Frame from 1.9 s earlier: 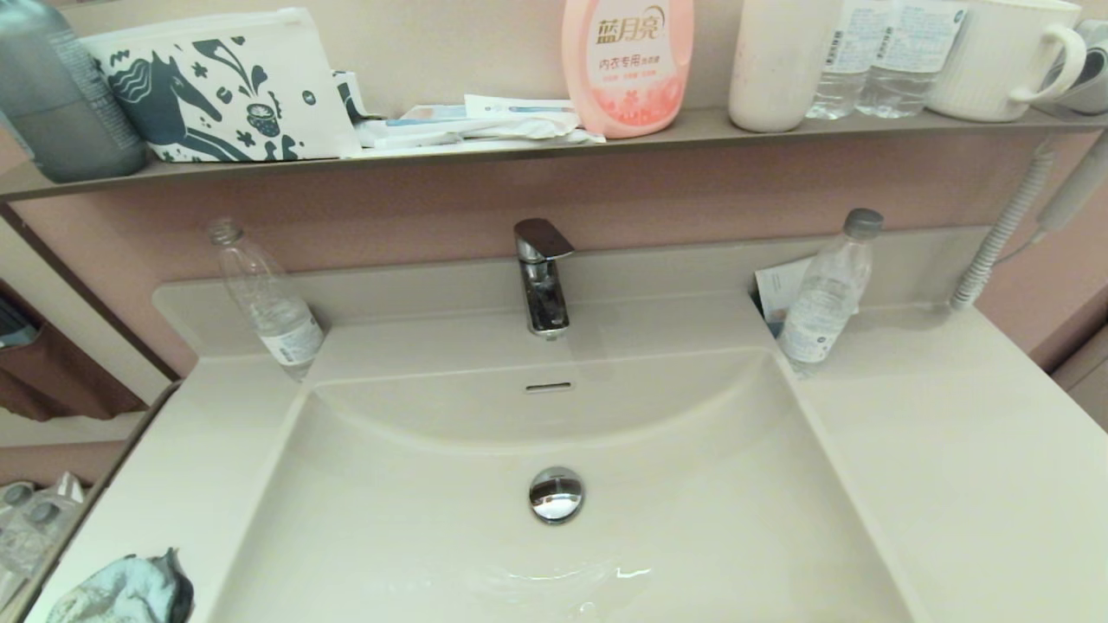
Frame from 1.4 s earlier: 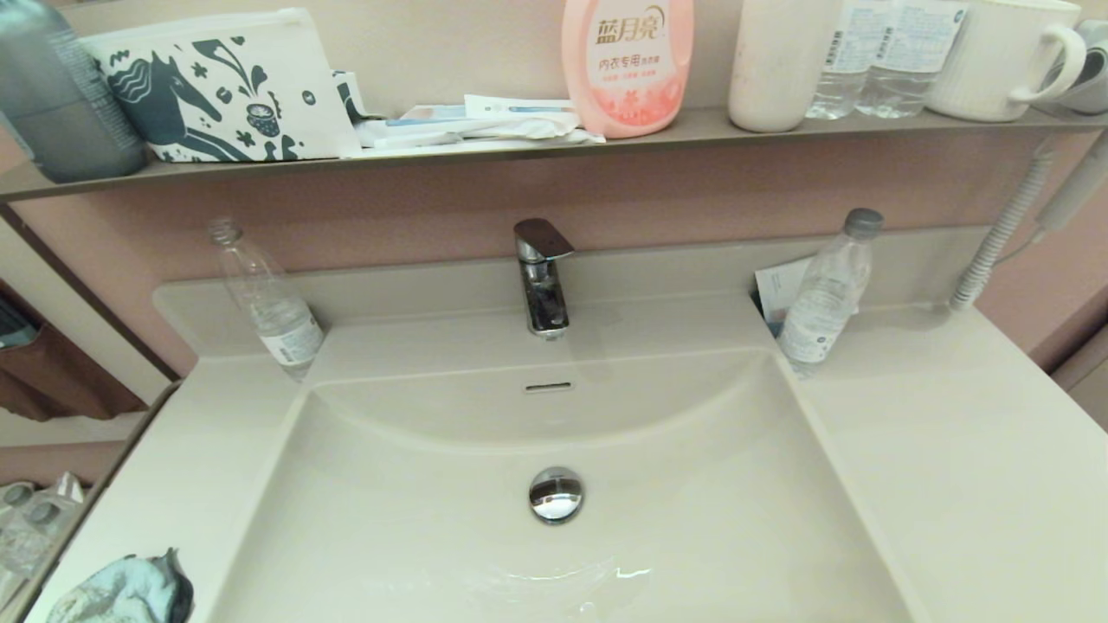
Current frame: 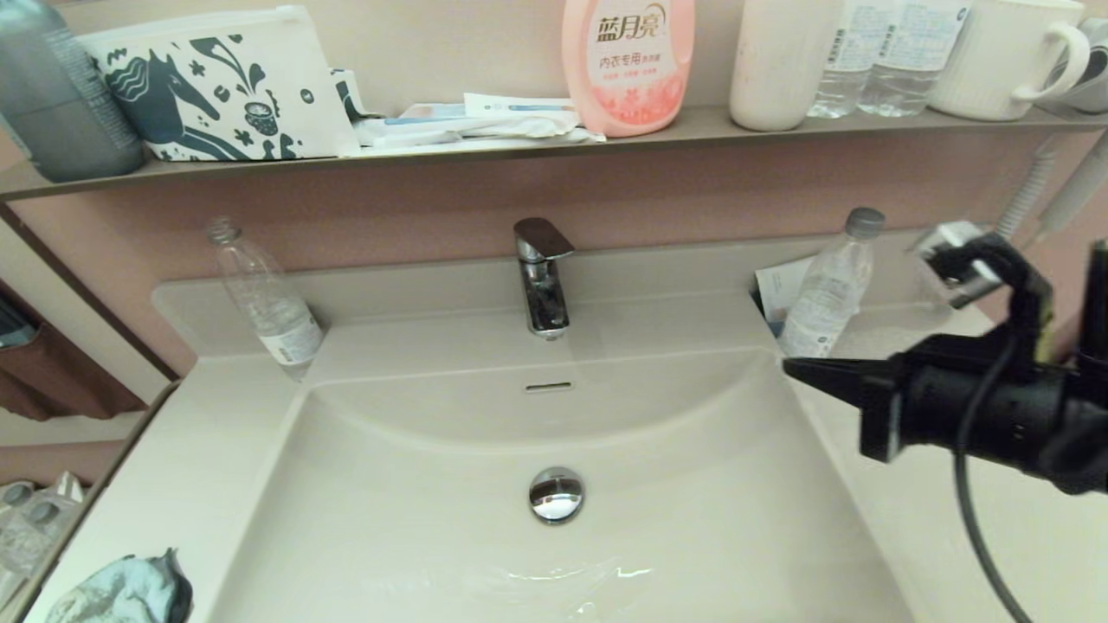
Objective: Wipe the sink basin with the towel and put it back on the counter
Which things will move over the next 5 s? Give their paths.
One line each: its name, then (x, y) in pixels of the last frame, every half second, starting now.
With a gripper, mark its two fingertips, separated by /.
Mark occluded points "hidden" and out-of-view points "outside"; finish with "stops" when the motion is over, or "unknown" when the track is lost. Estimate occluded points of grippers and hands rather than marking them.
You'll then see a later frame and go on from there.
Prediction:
robot's right gripper: (773, 366)/(774, 365) (608, 315)/(610, 314) (563, 305)/(565, 305) (540, 269)/(542, 269) (522, 249)/(524, 249) (519, 232)/(520, 231) (522, 236)/(523, 236) (514, 237)/(515, 236) (526, 204)/(528, 204) (524, 208)/(526, 208) (539, 238)/(540, 237)

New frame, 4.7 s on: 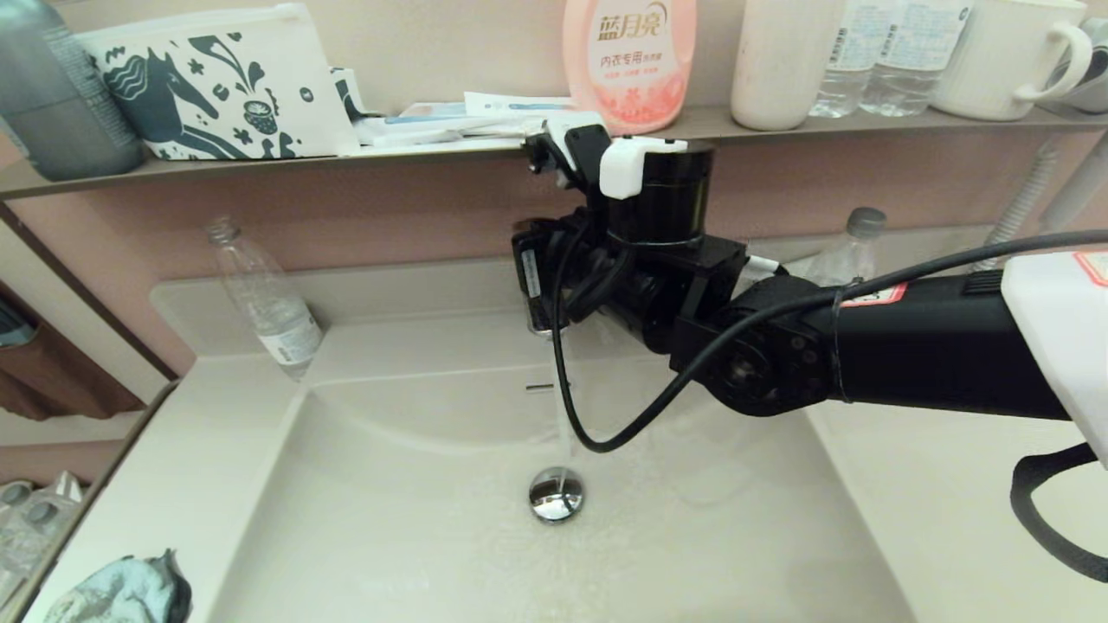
robot's left gripper: outside outside outside outside outside outside outside outside outside (27, 564)/(30, 565) (22, 580)/(25, 579)
robot's right gripper: (526, 227)/(527, 226) (550, 226)/(552, 225) (727, 275)/(728, 275) outside outside outside outside outside stops

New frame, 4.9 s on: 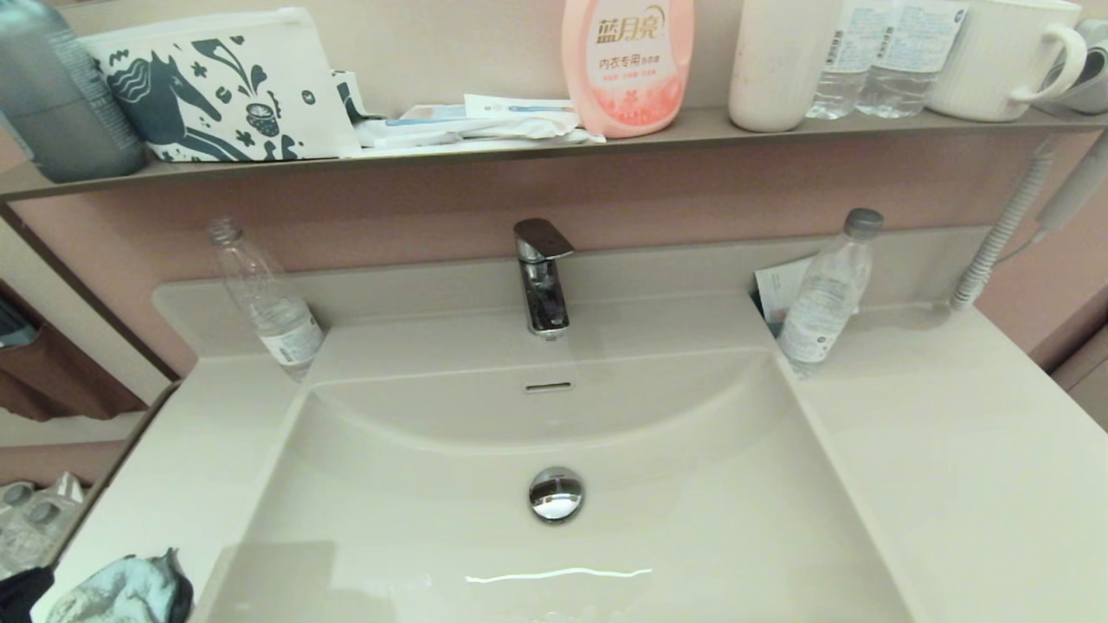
grey-blue towel: (121, 597) (121, 597) (121, 597) (121, 597) (121, 597) (126, 599) (91, 584) (113, 520) (208, 481) (313, 485) (419, 489)
robot's left gripper: (36, 574)/(39, 574) (17, 617)/(32, 611) (50, 618)/(141, 568) outside/(114, 575) outside/(152, 584) outside (27, 610)/(33, 606) (40, 488)/(48, 485) (274, 453)/(280, 451) (392, 483)/(397, 482) (425, 460)/(429, 460)

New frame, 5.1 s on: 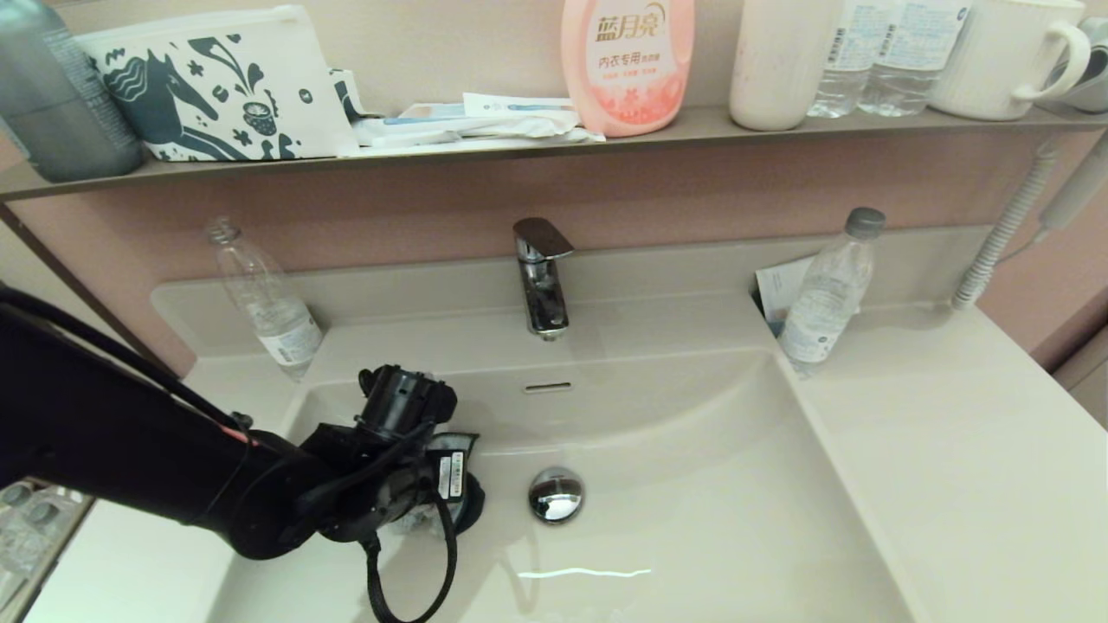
grey-blue towel: (433, 490) (477, 480) (522, 471) (573, 466) (635, 481) (593, 516) (551, 552) (508, 536) (499, 478) (538, 451) (589, 464)
robot's left gripper: (430, 461)/(434, 462) (485, 467)/(488, 467) (525, 457)/(529, 458) (577, 462)/(581, 463) (658, 473)/(663, 473) (656, 516)/(661, 516) (573, 574)/(578, 575) (473, 538)/(477, 539) (499, 456)/(503, 457) (553, 442)/(557, 443) (602, 450)/(605, 450)

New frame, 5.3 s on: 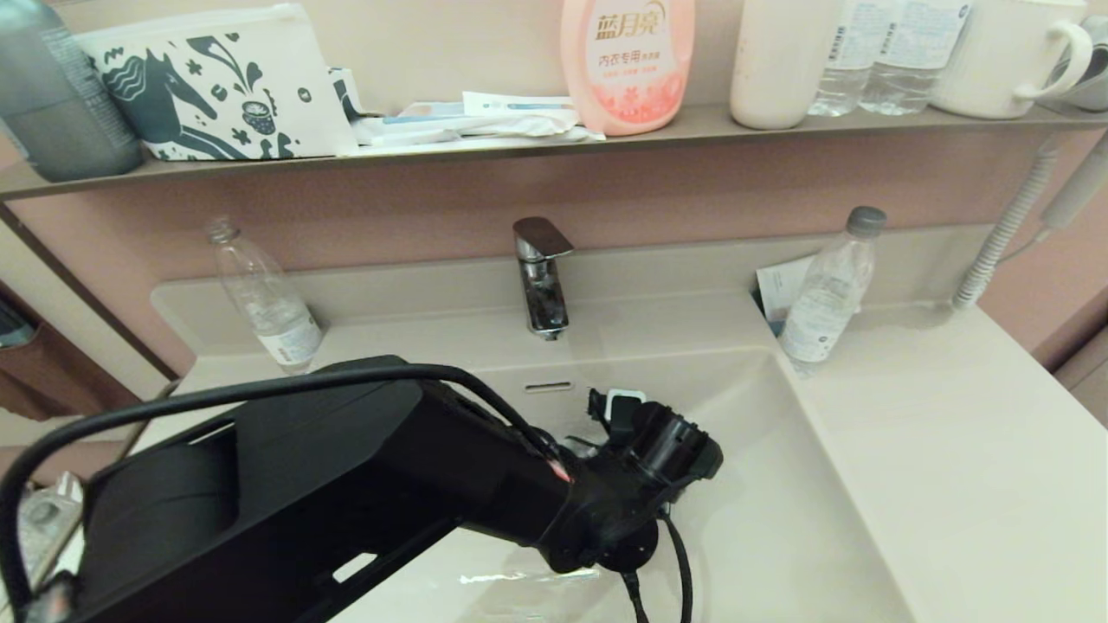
grey-blue towel: (615, 476) (618, 517) (540, 537) (462, 512) (429, 452) (439, 462) (449, 473) (453, 479) (434, 470) (420, 465) (408, 458)
robot's left gripper: (619, 466)/(623, 467) (611, 521)/(615, 522) (529, 545)/(533, 546) (445, 504)/(449, 505) (397, 437)/(401, 437) (375, 448)/(378, 449) (430, 497)/(433, 498) (438, 509)/(441, 510) (392, 489)/(395, 490) (382, 481)/(385, 482) (371, 463)/(375, 465)

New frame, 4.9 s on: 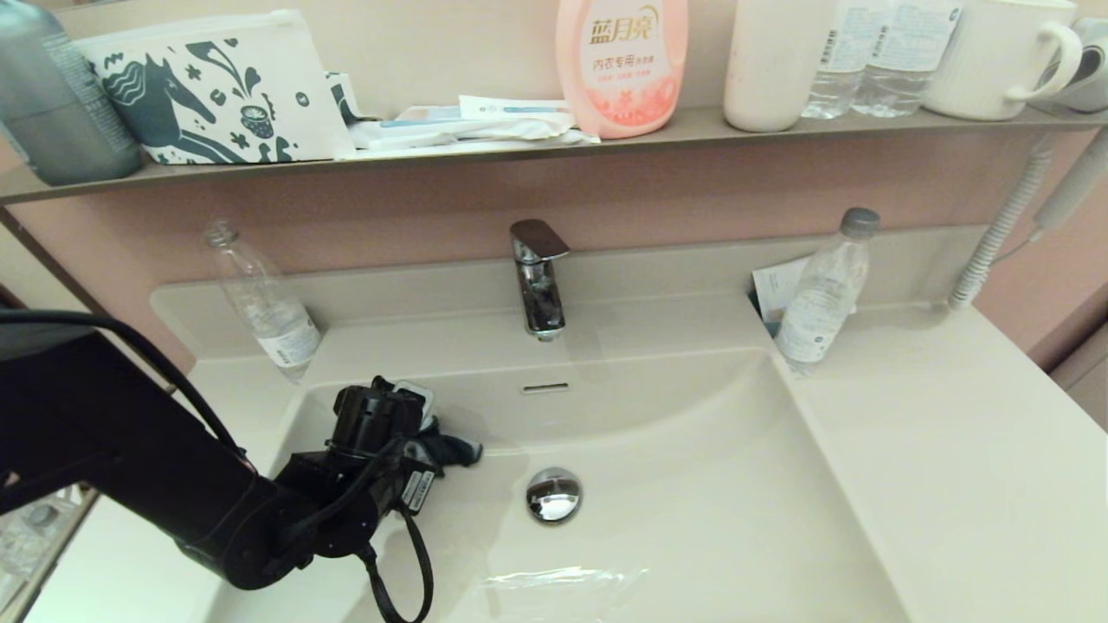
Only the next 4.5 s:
grey-blue towel: (412, 459) (398, 455) (390, 455) (427, 484) (425, 528) (390, 553) (367, 490) (350, 450) (359, 431) (365, 431)
robot's left gripper: (375, 467)/(379, 468) (361, 453)/(364, 455) (358, 455)/(361, 456) (407, 486)/(411, 487) (403, 541)/(407, 542) (349, 562)/(353, 564) (329, 484)/(334, 485) (312, 442)/(316, 444) (329, 416)/(333, 417) (340, 418)/(344, 419)

